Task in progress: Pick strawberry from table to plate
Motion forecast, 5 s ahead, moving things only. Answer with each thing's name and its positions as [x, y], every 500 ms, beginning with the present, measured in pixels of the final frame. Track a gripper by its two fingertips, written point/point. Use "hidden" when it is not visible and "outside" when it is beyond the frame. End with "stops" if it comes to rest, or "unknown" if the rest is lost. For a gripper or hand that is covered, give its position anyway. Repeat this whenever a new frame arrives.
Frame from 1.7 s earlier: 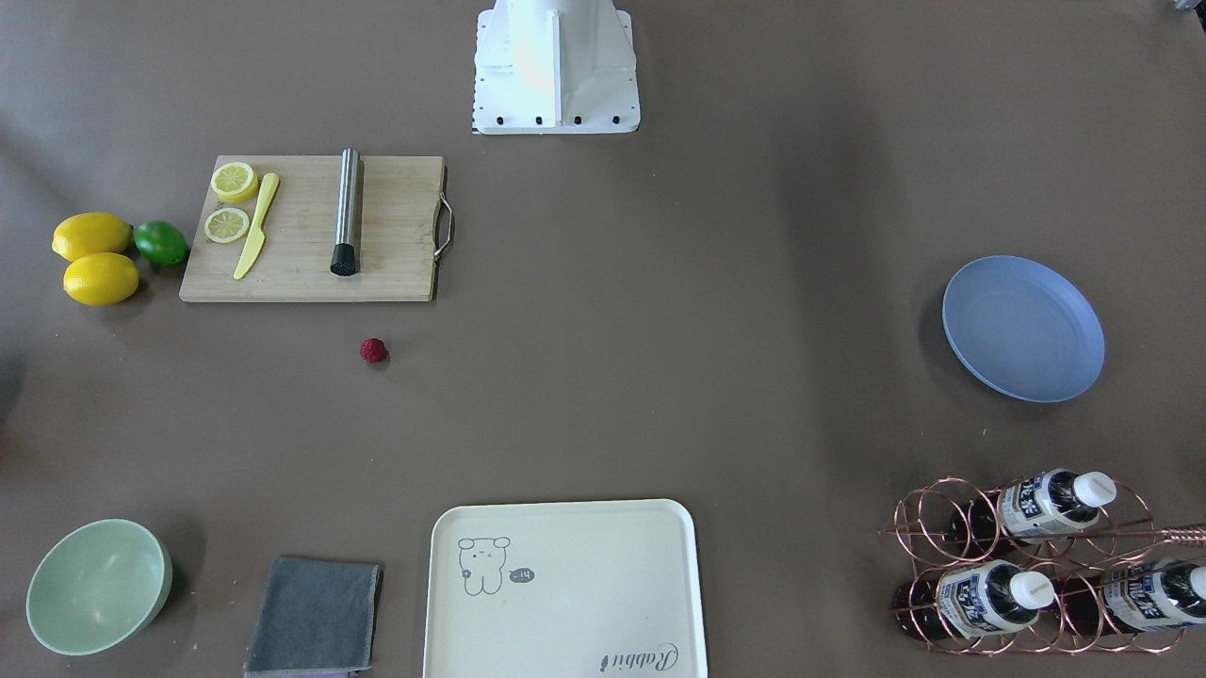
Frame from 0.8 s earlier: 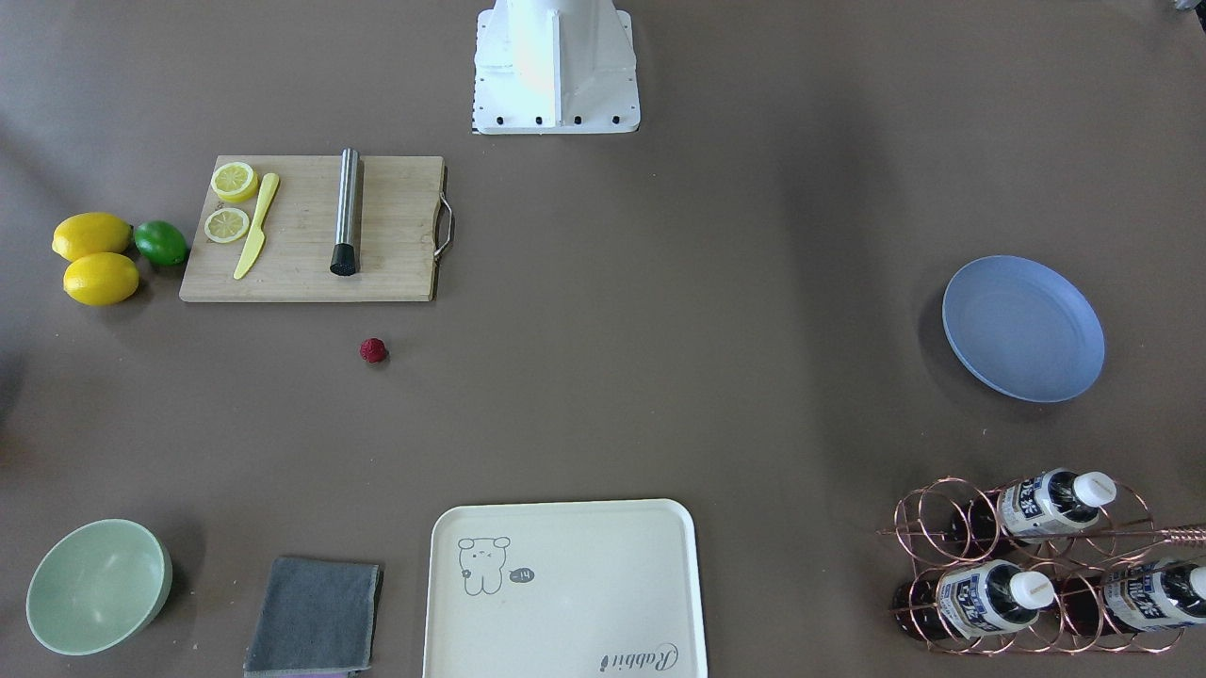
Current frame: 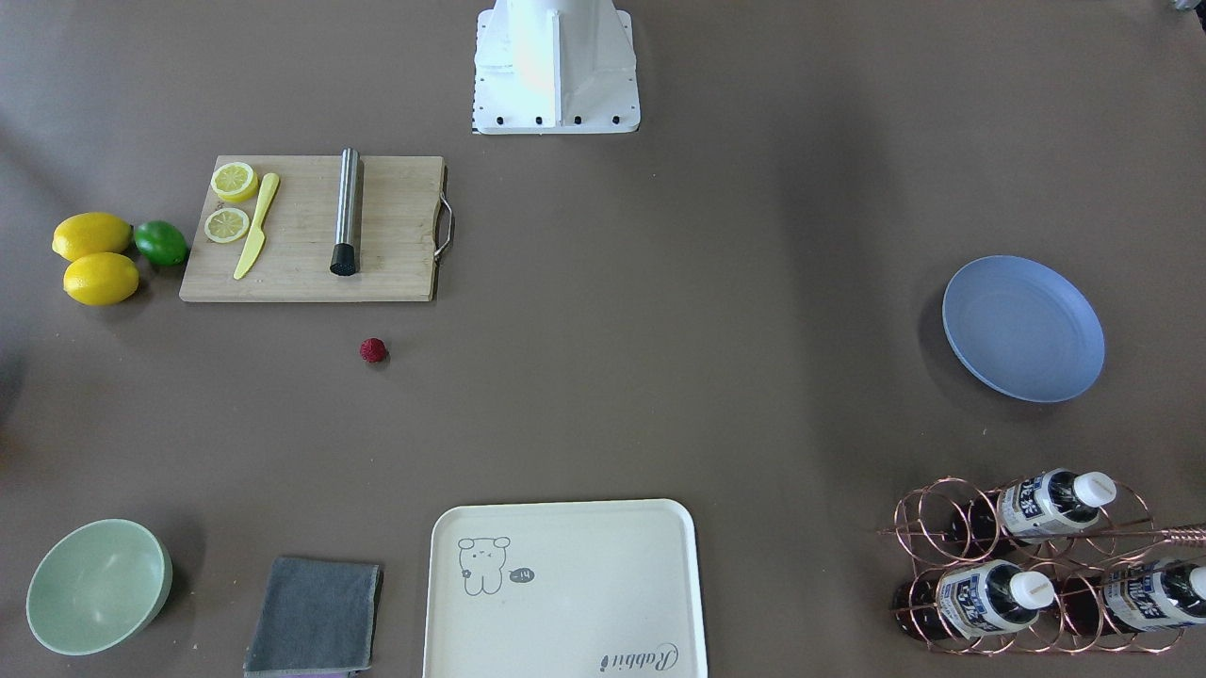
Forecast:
blue plate: [1023, 328] [1023, 328] [1023, 328] [1023, 328] [1023, 328] [1023, 328] [1023, 328] [1023, 328] [1014, 331] [1004, 334] [966, 338]
robot's left gripper: outside outside outside outside outside/[1157, 244] [1177, 321]/[1114, 315] [1136, 340]/[1076, 334] [1126, 342]/[1070, 336] [1120, 342]/[1072, 337] [1094, 342]/[1083, 341] [1043, 336]/[1040, 336]

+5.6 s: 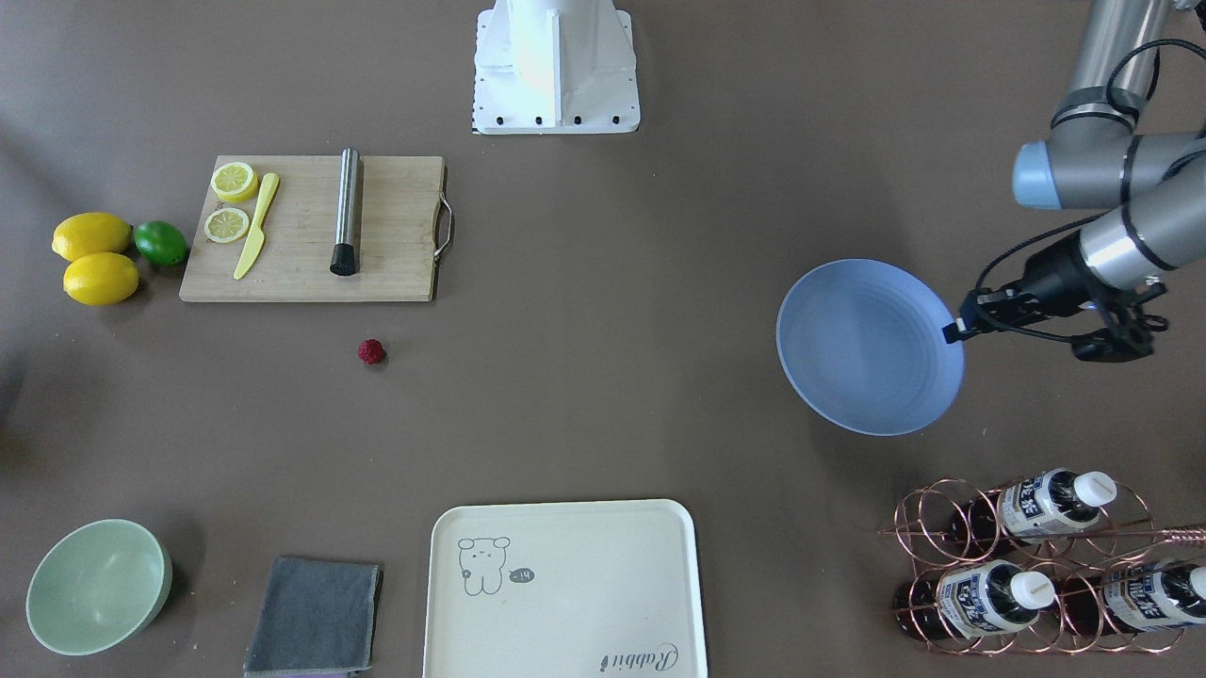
blue plate: [869, 347] [679, 318] [549, 297] stops
red strawberry: [373, 350] [373, 350] [373, 350] [373, 350] [373, 350] [373, 350] [373, 350] [373, 350] [394, 346] [424, 340] [454, 334]
robot's left gripper: [855, 330]/[853, 330] [668, 303]/[666, 303] [619, 286]/[616, 285] [622, 287]/[620, 287] [631, 291]/[626, 290] [670, 297]/[627, 297] [733, 321]/[690, 319] [747, 324]/[703, 324] [748, 324]/[703, 323] [748, 324]/[703, 323] [759, 321]/[714, 320]
robot's right gripper: outside outside [51, 291]/outside [114, 303]/[35, 314] [151, 304]/[73, 314] [229, 311]/[152, 318] [349, 334]/[282, 338] [394, 341]/[332, 345] [398, 351]/[352, 354] [394, 353]/[372, 354] [458, 341]/[436, 343]

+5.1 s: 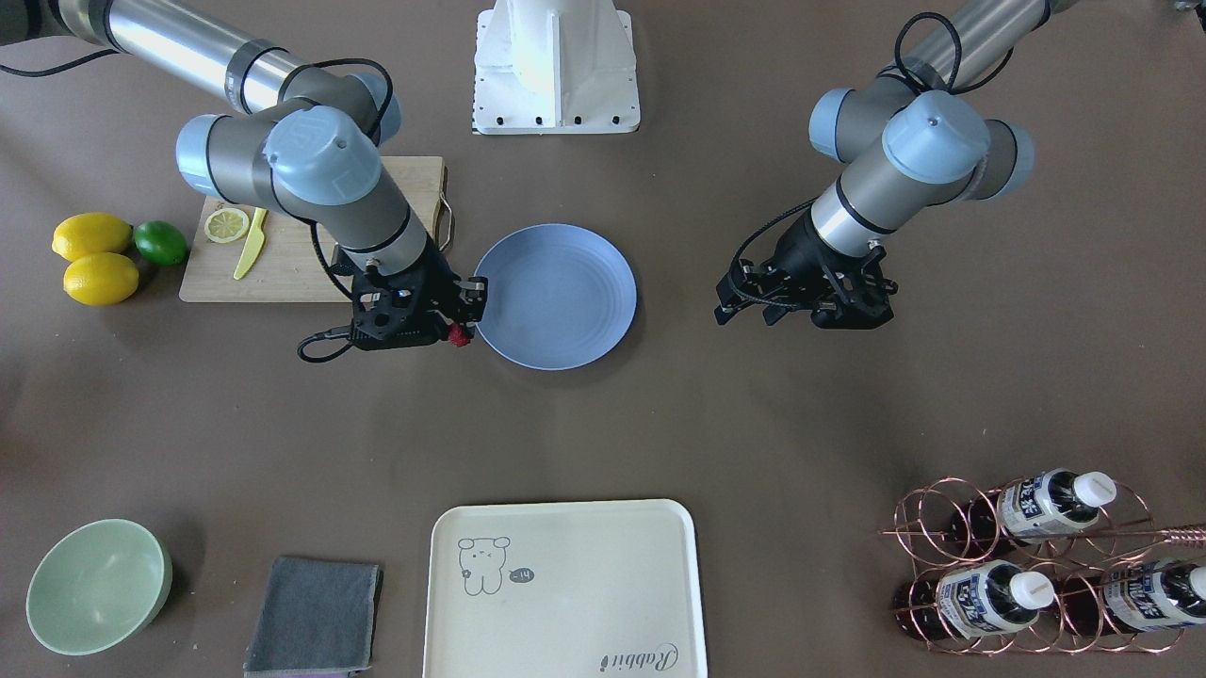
red strawberry: [458, 333] [491, 321] [525, 309] [552, 299] stops
robot's left gripper: [765, 322]/[720, 321] [818, 342]/[771, 340] [837, 343]/[791, 342] [841, 341]/[794, 340] [843, 342]/[796, 341] [929, 361]/[877, 360] [1113, 332]/[1051, 325] outside/[1144, 272] outside/[1181, 257] outside outside
robot's right gripper: [473, 336]/[451, 337] [551, 299]/[531, 301] [566, 298]/[546, 299] [569, 301]/[539, 303] [553, 311]/[489, 313] [336, 314]/[264, 315] [33, 333]/outside outside outside stops

